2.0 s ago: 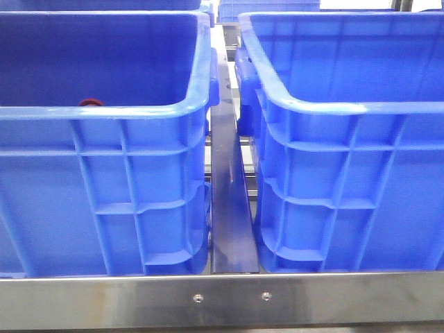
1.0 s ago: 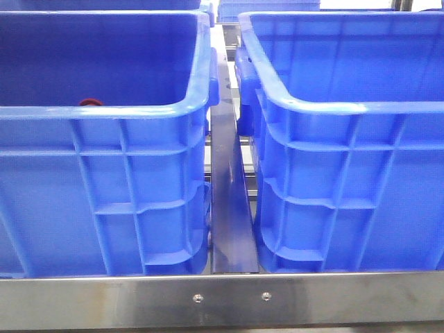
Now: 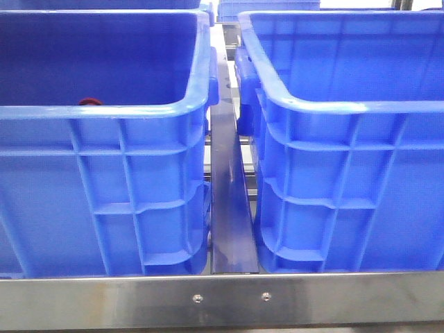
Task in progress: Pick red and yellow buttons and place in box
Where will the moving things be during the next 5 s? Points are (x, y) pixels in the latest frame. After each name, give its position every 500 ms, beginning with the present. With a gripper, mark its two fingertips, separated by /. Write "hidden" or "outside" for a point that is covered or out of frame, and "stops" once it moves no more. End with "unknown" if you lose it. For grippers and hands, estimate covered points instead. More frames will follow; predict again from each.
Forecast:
yellow push button: hidden hidden hidden hidden hidden (173, 26) (200, 36) (219, 43) stops
left gripper: outside outside outside outside outside (158, 33)/(185, 21) (182, 43)/(210, 32) (198, 50)/(226, 39) stops

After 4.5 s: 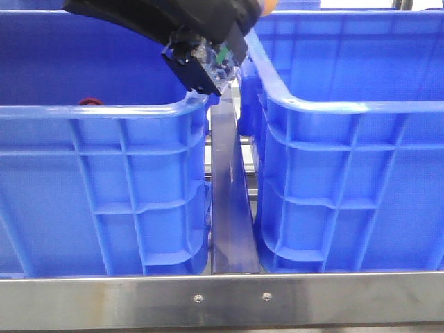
yellow push button: (219, 44) (219, 43) (219, 43) (219, 41) (220, 38) (273, 44) (340, 52) (407, 60) (404, 80) (400, 95) (398, 104)
left gripper: (198, 51)/(227, 40) (198, 50)/(227, 39) (198, 50)/(227, 39) (198, 49)/(227, 38) (198, 45)/(226, 34) (192, 47)/(230, 33) (185, 50)/(235, 32) (177, 53)/(240, 31) (177, 51)/(241, 29) (177, 49)/(242, 27) (175, 46)/(240, 24)
right gripper: outside outside (282, 8)/(277, 0) (264, 22)/(256, 0) (260, 22)/(251, 0) (300, 27)/(302, 13) (349, 34)/(366, 29) (398, 40)/(430, 44) (392, 62)/(427, 66) (384, 78)/(423, 82) (379, 87)/(420, 92)

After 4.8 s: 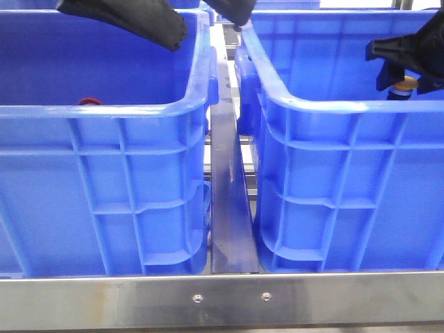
red push button: (89, 118) (89, 118) (89, 118) (89, 118) (89, 118) (89, 118) hidden hidden (82, 57) (111, 11) (212, 15)
left gripper: (178, 47)/(242, 26) (172, 45)/(236, 22) (167, 43)/(229, 18) (143, 54)/(204, 30) (92, 83)/(150, 67) (41, 113)/(95, 104) (56, 140)/(95, 134) (71, 136)/(94, 132) (72, 78)/(94, 72) (108, 29)/(132, 21) (203, 35)/(234, 29)

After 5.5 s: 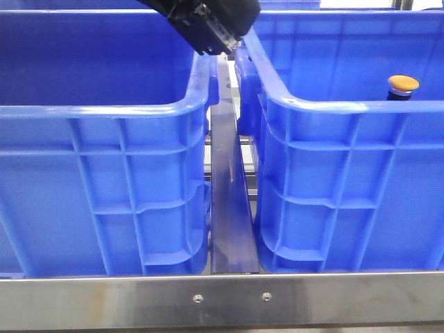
red push button: (219, 17) (220, 16) (222, 14) (238, 15) (314, 29) (391, 42) (438, 63) (442, 95) (443, 105) stops
left gripper: (210, 37)/(241, 33) (211, 36)/(243, 32) (212, 34)/(244, 30) (211, 33)/(247, 30) (201, 38)/(254, 35) (191, 44)/(261, 40) (185, 48)/(267, 44) (185, 50)/(270, 44) stops
right gripper: outside outside outside outside outside outside (435, 31)/(443, 36) (434, 73)/(443, 77) (431, 86)/(443, 90) (426, 91)/(443, 94) (425, 68)/(443, 71)

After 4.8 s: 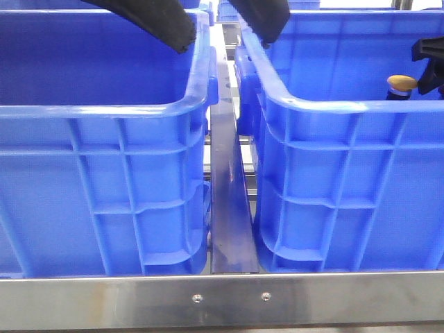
left gripper: (185, 50)/(271, 44) (185, 50)/(271, 44) (154, 29)/(225, 0) outside outside outside outside outside outside outside outside
right gripper: (420, 92)/(443, 96) (432, 31)/(443, 35) outside outside outside outside outside outside outside outside outside

